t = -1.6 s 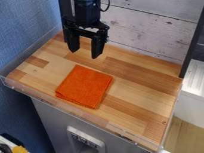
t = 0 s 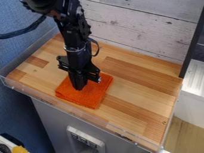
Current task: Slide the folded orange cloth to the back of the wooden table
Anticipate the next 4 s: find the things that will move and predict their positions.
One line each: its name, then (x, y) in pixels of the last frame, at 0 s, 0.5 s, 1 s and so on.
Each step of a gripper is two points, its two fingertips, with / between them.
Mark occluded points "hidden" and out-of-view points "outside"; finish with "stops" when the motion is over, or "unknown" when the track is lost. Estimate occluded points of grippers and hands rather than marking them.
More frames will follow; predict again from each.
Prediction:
folded orange cloth: (85, 86) (85, 86) (87, 79) (86, 68) (86, 57) (85, 52) stops
black robot gripper: (77, 89)/(80, 90) (77, 94)/(80, 95) (80, 88)/(83, 88) (80, 76)/(83, 76) (79, 64)/(83, 64) (78, 56)/(83, 57) (72, 42)/(87, 46) (72, 39)/(89, 43) (75, 36)/(92, 40)

